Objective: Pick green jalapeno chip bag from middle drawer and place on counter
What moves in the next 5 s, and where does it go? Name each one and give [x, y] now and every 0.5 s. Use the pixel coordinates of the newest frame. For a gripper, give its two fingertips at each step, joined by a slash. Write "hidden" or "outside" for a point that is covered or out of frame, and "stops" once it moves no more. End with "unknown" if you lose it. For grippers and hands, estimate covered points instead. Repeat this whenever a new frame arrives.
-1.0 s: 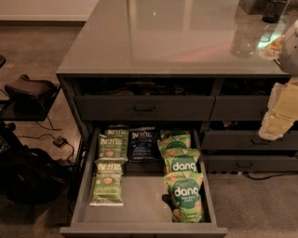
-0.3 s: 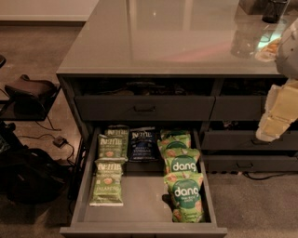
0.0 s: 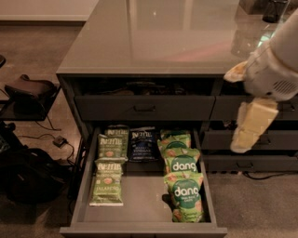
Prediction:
robot gripper: [224, 78]/[236, 150] [193, 106]/[203, 165] [175, 119]/[181, 169] [164, 123]/[165, 168] [155, 131]/[154, 174] [147, 141]/[145, 183] [139, 151]/[137, 192] [137, 151]/[132, 191] [132, 154]/[126, 191] [126, 156]/[121, 193] [122, 157]/[115, 193]

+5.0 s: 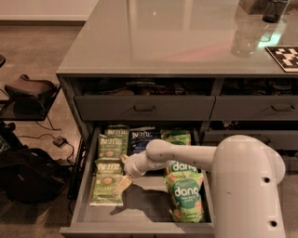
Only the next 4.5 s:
green jalapeno chip bag: [108, 183] [107, 185] [107, 189] [107, 193] [107, 197] [106, 196] [109, 197] [115, 197] [124, 191] [140, 162]
robot gripper: [122, 157]/[115, 193] [120, 160]/[113, 195] [118, 164]/[112, 196] [115, 169]/[111, 196] [113, 174]/[109, 195] [112, 177]/[110, 189] [113, 180]/[112, 186] [117, 178]/[117, 184] [127, 170]/[127, 176] [147, 144]/[146, 151]

